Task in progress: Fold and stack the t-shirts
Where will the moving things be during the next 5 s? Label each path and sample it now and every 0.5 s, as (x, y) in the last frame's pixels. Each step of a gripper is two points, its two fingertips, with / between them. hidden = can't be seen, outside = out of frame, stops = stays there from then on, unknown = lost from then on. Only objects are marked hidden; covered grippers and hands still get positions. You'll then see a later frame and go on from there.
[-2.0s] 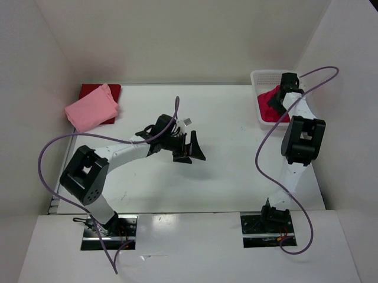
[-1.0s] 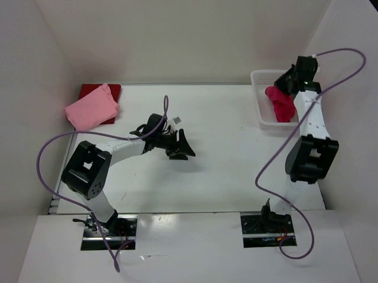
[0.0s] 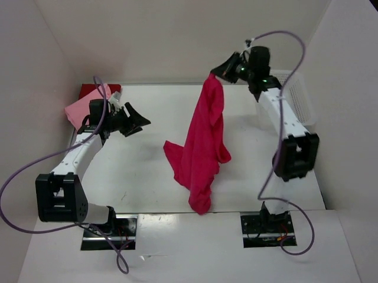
crimson t-shirt: (200, 149) (197, 150) (194, 151) (194, 151) (191, 151) (186, 149) (184, 148) (184, 148) (169, 83) (176, 115) (184, 135)
robot's left gripper: (143, 128)/(150, 122) (182, 141)/(191, 141) (210, 137)/(221, 140) (217, 143)/(221, 145) (202, 112)/(202, 112) (171, 120)/(171, 120) (151, 124)/(151, 124) (151, 126)/(151, 126) (108, 67)/(108, 67) (113, 89)/(113, 89) (126, 95)/(133, 89)
robot's right gripper: (212, 70)/(212, 70) (179, 63)/(187, 67) (258, 109)/(260, 111) (248, 137)/(251, 141) (221, 155)/(228, 161) (202, 150)/(213, 157) (188, 140)/(198, 144) (187, 145)/(187, 145) (211, 30)/(211, 30) (221, 123)/(222, 123) (225, 151)/(225, 151)

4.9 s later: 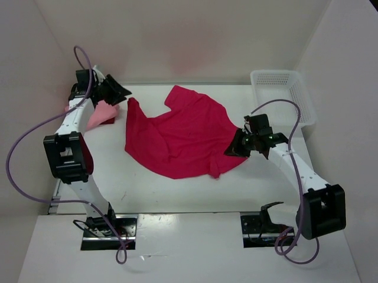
robot's left gripper: (127, 98)/(131, 93) (126, 149)/(136, 142) (133, 155)/(138, 150) (138, 148)/(138, 148) (125, 133)/(125, 133) (121, 145)/(135, 139) (137, 140)/(137, 140) (132, 131)/(146, 124) (118, 143)/(121, 140) (126, 143)/(129, 140) (123, 137)/(123, 137)
robot's right gripper: (225, 153)/(226, 154) (217, 144)/(224, 146) (214, 148)/(220, 149) (211, 148)/(215, 148) (215, 147)/(216, 147) (207, 147)/(213, 148) (206, 150)/(206, 150) (219, 162)/(219, 162) (219, 163)/(219, 163) (215, 157)/(215, 157) (213, 162)/(221, 165)

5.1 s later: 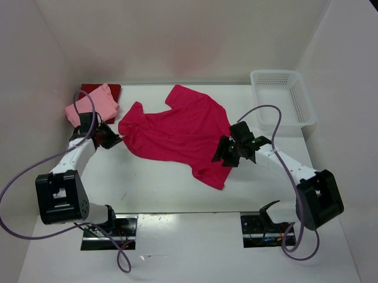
crimson t-shirt: (183, 134) (183, 134) (185, 134) (190, 132) stops
robot's left gripper: (121, 139)/(121, 139) (121, 147)/(123, 145) (124, 141)/(124, 141) (120, 143)/(120, 143) (112, 155)/(123, 141) (122, 156)/(123, 155) (124, 154)/(127, 149) (122, 151)/(126, 144) (123, 153)/(124, 151) (123, 147)/(123, 147) (124, 147)/(124, 147)
robot's right gripper: (212, 161)/(222, 164) (211, 141)/(212, 141) (209, 129)/(211, 130) (228, 123)/(228, 123) (220, 116)/(226, 120) (226, 139)/(226, 139) (229, 154)/(229, 154) (228, 167)/(232, 170) (228, 171)/(232, 175) (221, 157)/(225, 159) (202, 172)/(202, 172)

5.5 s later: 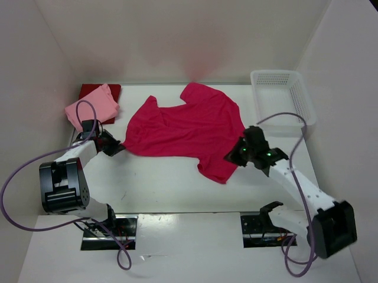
crimson t-shirt: (191, 130) (191, 131) (191, 131) (191, 131) (191, 131) (191, 131) (191, 131) (191, 117) (189, 86) (178, 112) (171, 90)
robot's left gripper: (124, 147)/(124, 147) (127, 147)/(127, 147) (128, 145)/(128, 145) (128, 147)/(128, 147) (128, 147)/(128, 147) (128, 147)/(128, 147) (129, 148)/(129, 148) (130, 146)/(130, 146) (97, 74)/(97, 74) (78, 52)/(78, 52) (102, 61)/(102, 61)
robot's right gripper: (223, 159)/(223, 159) (232, 176)/(233, 177) (219, 185)/(219, 185) (220, 181)/(220, 181) (219, 180)/(219, 180) (218, 170)/(224, 175) (221, 187)/(226, 192) (218, 172)/(218, 172) (255, 59)/(255, 59) (260, 29)/(260, 29) (230, 48)/(230, 48)

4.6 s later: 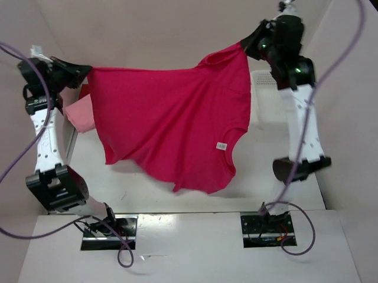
crimson t-shirt: (175, 120) (170, 82) (179, 73) (181, 119) (183, 126) (183, 124) (183, 122) (183, 121) (183, 121) (180, 121) (179, 122)
robot's left gripper: (91, 66)/(91, 66) (95, 46)/(95, 46) (97, 67)/(97, 67) (118, 147)/(118, 147) (118, 153)/(118, 153) (118, 138)/(118, 138) (122, 131)/(122, 131) (114, 126)/(119, 120) (122, 152)/(124, 149) (118, 150)/(118, 150) (117, 150)/(117, 150)
robot's right gripper: (242, 41)/(242, 41) (235, 32)/(235, 32) (239, 83)/(239, 83) (238, 150)/(238, 150) (241, 159)/(241, 159) (234, 125)/(234, 125) (229, 111)/(229, 111) (229, 104)/(232, 105) (238, 134)/(238, 134) (240, 148)/(246, 151) (236, 146)/(238, 147)

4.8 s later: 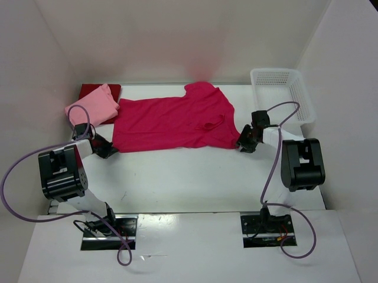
crimson t-shirt: (179, 121) (180, 124) (182, 133) (185, 144) stops
robot's left gripper: (117, 150)/(117, 150) (118, 153)/(118, 153) (115, 158)/(115, 158) (109, 170)/(118, 155) (132, 148)/(132, 147) (134, 159)/(135, 157) (148, 147)/(149, 146) (159, 160)/(161, 159) (158, 159)/(160, 159) (159, 158)/(159, 157) (157, 174)/(157, 174)
robot's right gripper: (235, 146)/(241, 150) (241, 145)/(241, 145) (247, 157)/(247, 157) (251, 157)/(256, 163) (224, 159)/(224, 159) (236, 171)/(236, 171) (219, 157)/(219, 157) (217, 161)/(217, 161) (209, 147)/(209, 147) (208, 137)/(208, 137) (197, 171)/(197, 171)

